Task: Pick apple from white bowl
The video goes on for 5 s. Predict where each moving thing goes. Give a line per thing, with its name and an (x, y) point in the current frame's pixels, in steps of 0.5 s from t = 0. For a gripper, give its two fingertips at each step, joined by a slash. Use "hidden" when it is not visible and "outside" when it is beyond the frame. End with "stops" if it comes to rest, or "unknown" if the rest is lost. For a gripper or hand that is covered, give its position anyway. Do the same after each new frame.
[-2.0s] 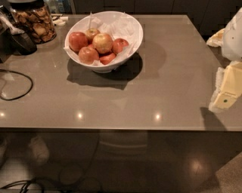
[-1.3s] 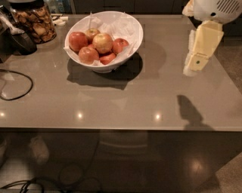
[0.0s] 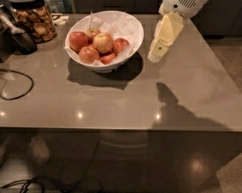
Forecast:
robot gripper with yellow fingers: (153, 60)/(160, 11) (147, 57)/(156, 11) (139, 54)/(150, 10) (121, 46)/(135, 7) (107, 41)/(123, 6) (103, 41)/(119, 7) (98, 40)/(115, 8) (99, 41)/(116, 11) (101, 41)/(118, 14) (100, 43)/(118, 15) (99, 46)/(115, 19)

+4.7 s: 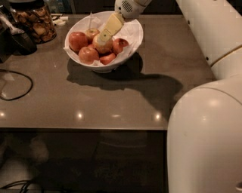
yellow-red apple: (102, 43) (102, 43) (102, 43) (102, 43) (102, 43) (102, 43) (102, 43) (103, 34) (103, 26) (103, 16) (101, 11)
robot gripper with yellow fingers: (100, 43)/(118, 16) (98, 47)/(114, 21) (97, 50)/(112, 25) (98, 53)/(113, 28) (98, 54)/(110, 32) (99, 52)/(107, 37) (99, 51)/(107, 37) (99, 43)/(107, 29) (99, 35)/(107, 20) (98, 26)/(106, 10) (98, 21)/(105, 5)

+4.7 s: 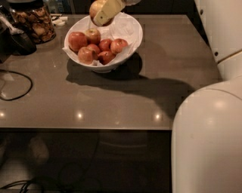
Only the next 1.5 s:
yellow-red apple: (102, 13) (101, 10) (101, 13) (103, 27)
robot gripper with yellow fingers: (97, 23)/(105, 7) (98, 20)/(105, 3) (98, 23)/(106, 5) (99, 41)/(108, 18)

